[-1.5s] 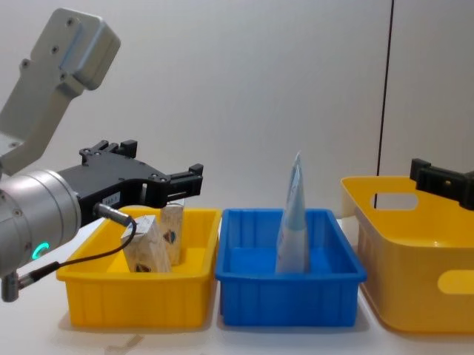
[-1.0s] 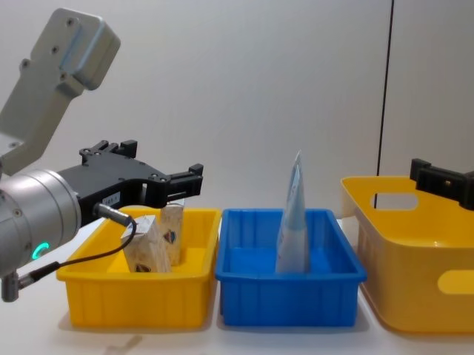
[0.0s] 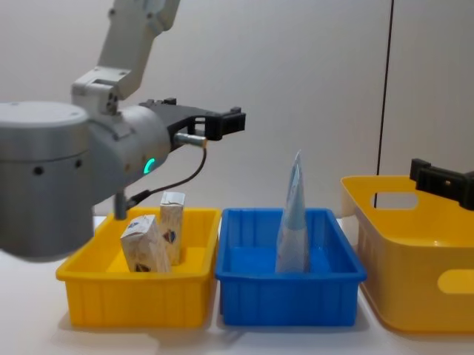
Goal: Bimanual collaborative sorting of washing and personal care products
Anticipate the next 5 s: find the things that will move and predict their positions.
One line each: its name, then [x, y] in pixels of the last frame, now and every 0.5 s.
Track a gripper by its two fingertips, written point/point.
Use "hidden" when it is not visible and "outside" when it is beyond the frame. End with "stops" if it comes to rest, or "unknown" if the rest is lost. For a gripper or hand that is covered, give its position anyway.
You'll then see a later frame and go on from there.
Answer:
left gripper: [238, 117]/[171, 106] [239, 119]/[171, 112] [240, 122]/[170, 118] [231, 149]/[159, 146] [215, 175]/[141, 176] [206, 188]/[133, 193] [201, 202]/[128, 210] [193, 213]/[118, 222] [187, 220]/[113, 231] [172, 214]/[100, 225] [170, 212]/[97, 225]

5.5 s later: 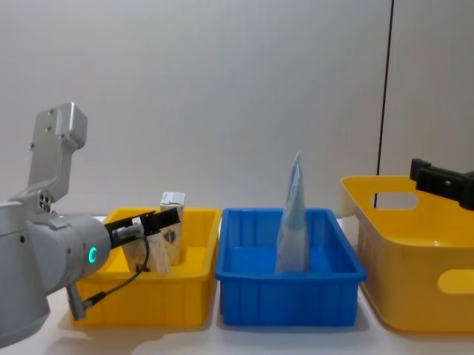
white leaf-patterned soap box: [147, 258] [148, 258] [149, 258] [148, 258] [144, 250] [138, 219] [145, 162] [173, 111] [217, 77] [264, 55] [310, 57]
left gripper: [175, 215]/[103, 231] [174, 221]/[103, 237] [175, 227]/[103, 242] [164, 233]/[111, 242] [151, 232]/[122, 233] [145, 200]/[116, 203] [153, 143]/[127, 143] [181, 91]/[158, 89] [222, 54]/[203, 53] [268, 25]/[250, 27] [312, 19]/[297, 24]

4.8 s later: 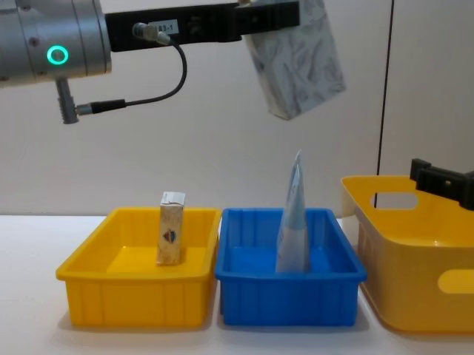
white leaf-patterned soap box: [293, 49] [335, 70] [324, 113] [310, 135] [301, 139] [298, 140] stops
left gripper: [296, 13]/[280, 18] [335, 28]/[321, 33] [329, 71]/[318, 73] [317, 95]/[309, 95] [310, 100]/[302, 100] stops
right gripper: [415, 169]/[473, 167] [415, 169]/[473, 167] [415, 169]/[473, 167] [415, 169]/[473, 167] [413, 168]/[473, 165] [404, 161]/[464, 156] [395, 154]/[443, 148] [389, 153]/[420, 149] [389, 151]/[407, 148] [389, 149]/[393, 147] [385, 149]/[379, 147]

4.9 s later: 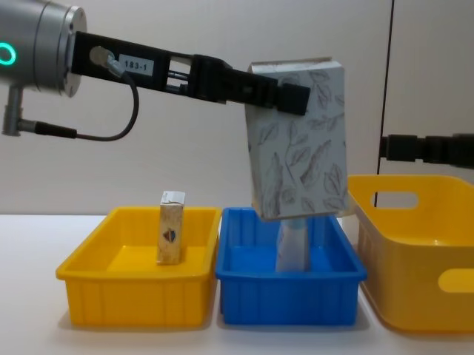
white leaf-patterned soap box: [297, 140] [297, 140] [297, 140] [297, 140] [297, 140] [293, 141] [292, 143] [313, 140] [360, 128] [413, 115] [442, 111]
left gripper: [307, 101]/[299, 101] [307, 101]/[299, 101] [307, 101]/[299, 101] [307, 101]/[299, 101] [307, 102]/[299, 102] [306, 103]/[299, 102] [311, 102]/[295, 102] [314, 101]/[290, 101] stops
right gripper: [390, 148]/[382, 146] [368, 153]/[366, 150] [346, 158]/[350, 154] [320, 166]/[328, 160] [284, 182]/[292, 171] [264, 188]/[272, 179] [262, 187]/[268, 180] [282, 185]/[287, 178] [328, 171]/[331, 166] [380, 155]/[380, 153] [410, 148]/[412, 146]

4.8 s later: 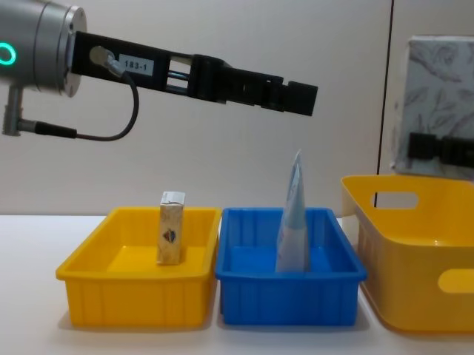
white leaf-patterned soap box: [444, 107] [440, 117] [435, 126] [430, 134] [424, 137] [427, 152] [431, 194] [436, 239] [426, 252] stops
right gripper: [411, 146]/[410, 144] [409, 150]/[415, 149] [407, 155]/[420, 153] [404, 159]/[423, 157] [402, 160]/[421, 158] [407, 167]/[431, 163] [410, 162]/[453, 157] [403, 148]/[449, 142] [394, 131]/[442, 125] [383, 131]/[436, 124] [363, 151]/[421, 141]

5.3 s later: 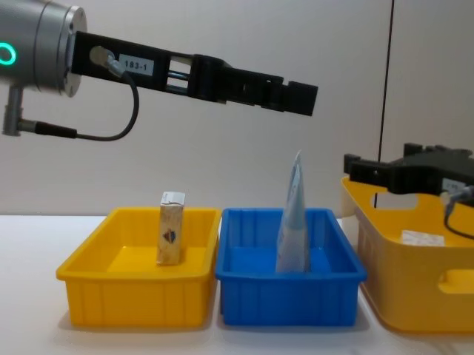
white and light blue tube: [293, 231] [293, 231] [293, 231] [293, 231] [293, 231] [293, 232] [295, 225] [299, 207] [304, 189] [344, 122] [397, 115]
right gripper: [347, 163]/[407, 152] [319, 178]/[376, 161] [291, 192]/[344, 171] [275, 205]/[327, 182] [273, 212]/[323, 191] [281, 208]/[312, 195] [291, 195]/[309, 188] [303, 171]/[318, 167] [314, 148]/[327, 146] [358, 81]/[370, 81] [413, 77]/[424, 78]

